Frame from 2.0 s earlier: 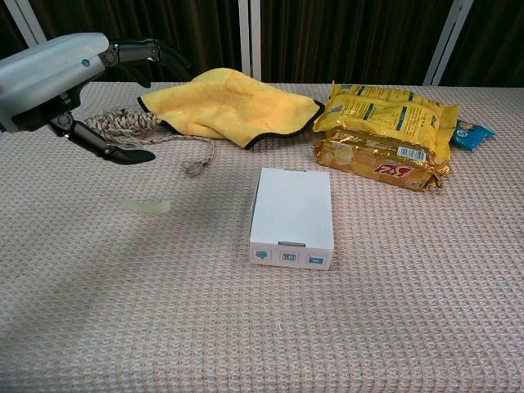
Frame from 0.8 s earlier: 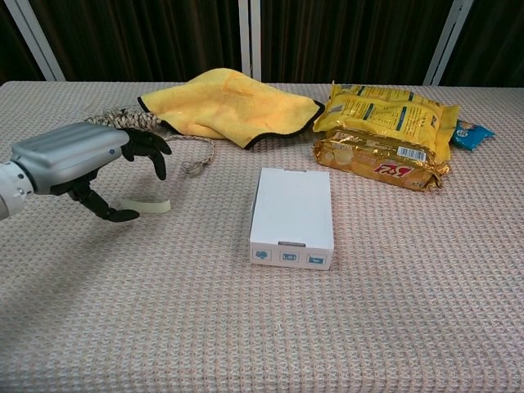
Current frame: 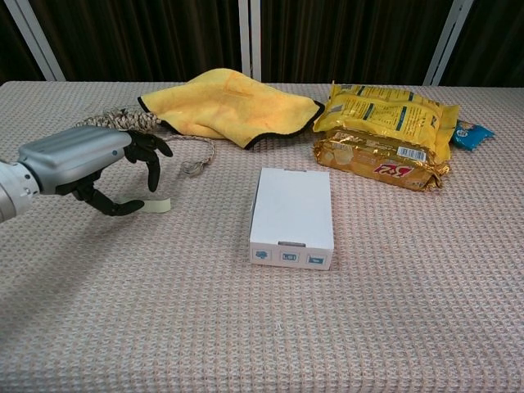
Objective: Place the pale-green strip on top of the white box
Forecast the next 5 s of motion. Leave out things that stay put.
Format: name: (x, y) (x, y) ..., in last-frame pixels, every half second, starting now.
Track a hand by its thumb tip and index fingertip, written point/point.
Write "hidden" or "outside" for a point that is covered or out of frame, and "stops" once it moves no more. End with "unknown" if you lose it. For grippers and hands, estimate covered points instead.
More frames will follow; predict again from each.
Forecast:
pale-green strip: (145, 205) (145, 205) (145, 206) (145, 207) (143, 209) (147, 202) (181, 180) (261, 182) (287, 182) (297, 181) (301, 182)
left robot hand: (143, 203)/(152, 190) (143, 206)/(148, 197) (142, 208)/(144, 201) (142, 210)/(142, 204) (142, 210)/(140, 205) (145, 203)/(142, 198) (178, 183)/(175, 178) (256, 185)/(253, 179) (279, 183)/(276, 178) (291, 181)/(287, 177) (294, 184)/(293, 179)

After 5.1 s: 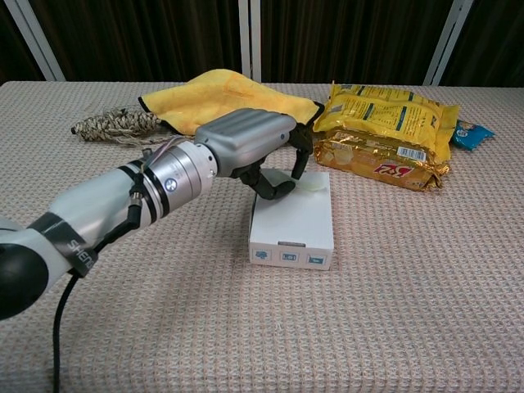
pale-green strip: (301, 183) (300, 180) (300, 181) (295, 187) (293, 189) (292, 188) (292, 188) (292, 188) (292, 188) (297, 183) (297, 183)
left robot hand: (295, 184)/(294, 179) (292, 176)/(307, 164) (286, 177)/(295, 172) (281, 177)/(287, 175) (205, 153)/(211, 130) (89, 121)/(94, 67) (22, 122)/(21, 66) (15, 124)/(16, 67) (9, 124)/(13, 67) (11, 127)/(15, 70) (11, 128)/(17, 73)
right robot hand: outside outside outside outside outside (512, 89)/(459, 82) (443, 152)/(378, 152) (383, 173)/(324, 174) (360, 188)/(307, 192) (363, 193)/(314, 201) (364, 189)/(316, 198)

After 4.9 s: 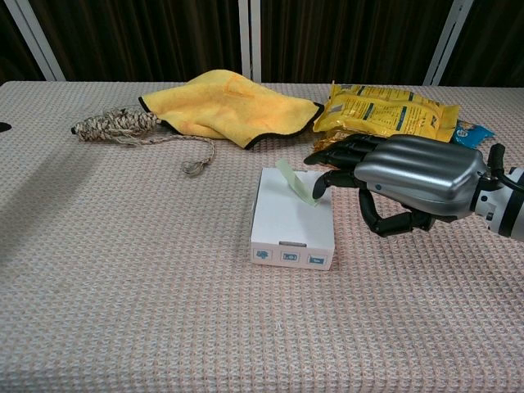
left robot hand: (11, 127)/(15, 70) (11, 131)/(24, 84) (11, 132)/(25, 84) (10, 132)/(23, 85) (10, 133)/(23, 85) (10, 133)/(23, 86) (8, 133)/(21, 87) (5, 133)/(18, 87) (6, 135)/(19, 88) stops
right robot hand: (363, 188)/(315, 197) (367, 193)/(318, 202) (368, 186)/(320, 195) (364, 192)/(316, 201) (363, 197)/(315, 205) (362, 194)/(314, 203) (355, 189)/(309, 198) (346, 190)/(301, 197) (348, 191)/(303, 200) (354, 190)/(309, 200) (357, 189)/(313, 199)

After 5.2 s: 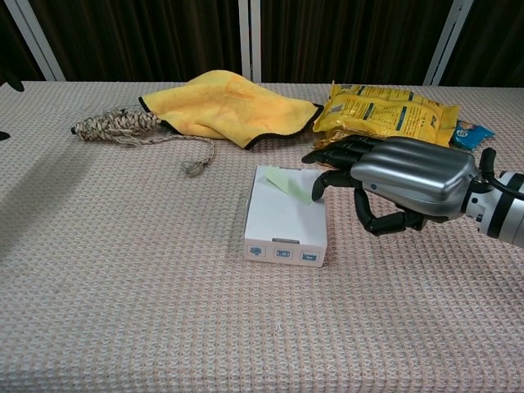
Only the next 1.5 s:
right robot hand: (359, 188)/(315, 199) (358, 187)/(313, 198) (366, 182)/(318, 188) (411, 144)/(354, 126)

